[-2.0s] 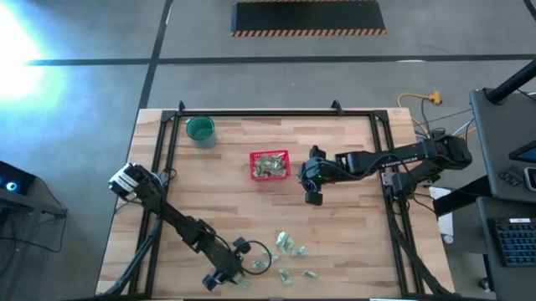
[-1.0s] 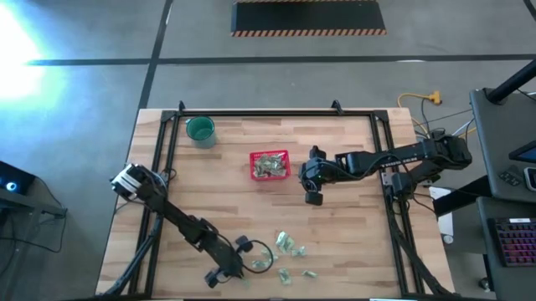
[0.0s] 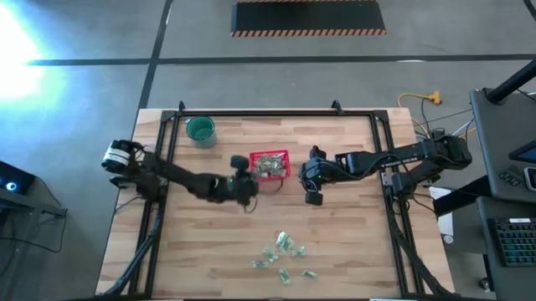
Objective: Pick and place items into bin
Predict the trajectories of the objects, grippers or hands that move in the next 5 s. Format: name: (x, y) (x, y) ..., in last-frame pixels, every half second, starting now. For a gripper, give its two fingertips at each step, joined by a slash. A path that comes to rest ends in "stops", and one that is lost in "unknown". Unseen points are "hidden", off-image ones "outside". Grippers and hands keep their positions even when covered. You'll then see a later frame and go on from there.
small clear plastic bag of parts: (260, 175) (267, 166) stops
small clear plastic bag of parts: (281, 240) (281, 240) (281, 240) (281, 240) (281, 240) (281, 240) (281, 240) (281, 239) (277, 234) (268, 206) (264, 175)
robot's left gripper: (256, 174)/(256, 174) (261, 165)/(261, 165) (260, 163)/(261, 168) (249, 174)/(249, 183) (240, 186)/(239, 195) stops
robot's right gripper: (301, 182)/(301, 178) (302, 183)/(303, 179) (302, 184)/(303, 180) (292, 221)/(290, 216) (285, 239)/(283, 235) (281, 243)/(279, 237) (284, 243)/(281, 236) (283, 239)/(282, 237) (276, 240)/(276, 240) (267, 199)/(267, 199) (275, 160)/(275, 160)

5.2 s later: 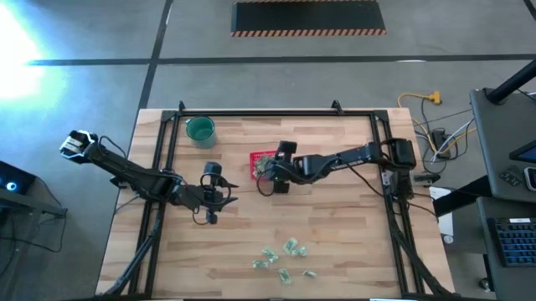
small clear plastic bag of parts: (260, 264) (260, 264) (260, 264) (260, 264) (260, 264) (260, 264) (260, 264) (260, 264) (260, 254) (259, 228) (259, 204)
robot's left gripper: (237, 186)/(237, 196) (237, 186)/(237, 196) (237, 186)/(237, 196) (246, 229)/(241, 238) (257, 254)/(250, 262) (263, 260)/(257, 268) (262, 259)/(256, 267) (260, 260)/(254, 267) (258, 262)/(258, 262) (259, 251)/(259, 251) (258, 200)/(258, 200)
robot's right gripper: (276, 162)/(276, 162) (276, 165)/(277, 163) (284, 167)/(286, 161) (297, 208)/(296, 203) (298, 213)/(298, 209) stops

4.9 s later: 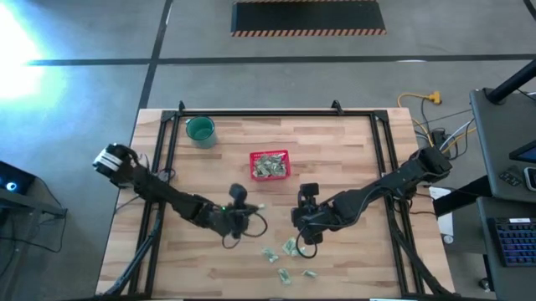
small clear plastic bag of parts: (259, 207) (262, 189) (265, 170) (268, 164) stops
small clear plastic bag of parts: (290, 246) (290, 246) (290, 246) (290, 246) (290, 246) (290, 246) (290, 246) (290, 246) (290, 245) (289, 243) (284, 220)
robot's left gripper: (258, 208)/(258, 208) (258, 170)/(258, 170) (258, 162)/(258, 162) (258, 160)/(258, 165) (259, 167)/(260, 174) (258, 169)/(259, 176) (257, 170)/(257, 177) (255, 169)/(255, 176) (255, 171)/(255, 178) (255, 171)/(255, 178) (251, 175)/(251, 182)
robot's right gripper: (298, 212)/(298, 210) (297, 213)/(297, 210) (297, 213)/(297, 210) (297, 213)/(296, 210) (296, 235)/(295, 232) (293, 243)/(292, 240) (292, 247)/(289, 239) (291, 245)/(289, 237) (291, 242)/(289, 236) (290, 239)/(289, 238) (284, 228)/(284, 227)

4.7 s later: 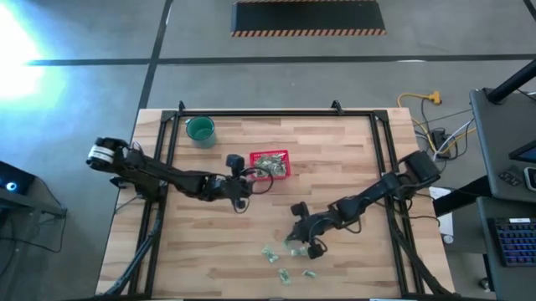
small clear plastic bag of parts: (289, 242) (281, 205) (275, 168) stops
robot's left gripper: (254, 171)/(255, 178) (243, 178)/(244, 186) (232, 183)/(232, 192) (232, 184)/(232, 193) (243, 215)/(240, 223) (260, 244)/(255, 251) (272, 255)/(266, 261) (274, 253)/(270, 259) (272, 252)/(267, 259) (271, 253)/(269, 256) (272, 253)/(272, 253)
robot's right gripper: (288, 238)/(288, 238) (282, 206)/(282, 205) (278, 164)/(278, 164) (276, 164)/(277, 162) (282, 171)/(284, 162) (298, 197)/(298, 190) (305, 211)/(304, 204) stops

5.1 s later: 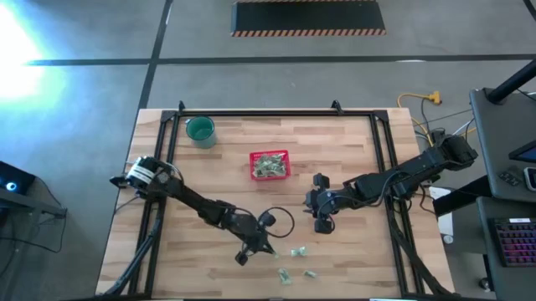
small clear plastic bag of parts: (272, 252) (271, 221) (270, 180) (271, 163) stops
small clear plastic bag of parts: (298, 252) (298, 252) (298, 252) (298, 252) (298, 252) (298, 252) (298, 252) (298, 252) (298, 251) (296, 250) (287, 242)
robot's left gripper: (273, 252)/(273, 252) (272, 221)/(272, 221) (268, 173)/(268, 173) (264, 158)/(264, 158) (258, 156)/(259, 162) (251, 181)/(252, 188) (244, 199)/(245, 206) stops
robot's right gripper: (304, 210)/(304, 205) (304, 210)/(304, 205) (304, 209)/(304, 205) (304, 209)/(304, 205) (302, 210)/(302, 205) (298, 238)/(296, 233) (298, 254)/(297, 249) (296, 252)/(295, 246) (295, 253)/(294, 248) (294, 251)/(294, 251) (283, 245)/(283, 245)

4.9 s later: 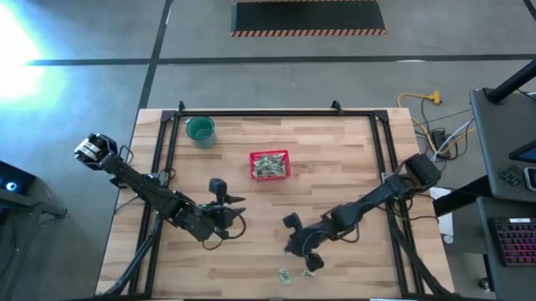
small clear plastic bag of parts: (290, 251) (276, 208) (269, 171) (269, 163) stops
robot's left gripper: (244, 199)/(245, 206) (243, 198)/(243, 206) (243, 198)/(243, 206) (243, 198)/(243, 206) (243, 198)/(243, 206) (249, 229)/(246, 237) (267, 247)/(262, 254) stops
robot's right gripper: (286, 250)/(286, 250) (273, 205)/(273, 205) (273, 164)/(273, 164) (278, 162)/(278, 162) (279, 165)/(279, 160) (300, 204)/(299, 198) (321, 236)/(320, 232) (321, 266)/(319, 262) (312, 273)/(310, 269) (308, 273)/(305, 264) (307, 280)/(302, 269)

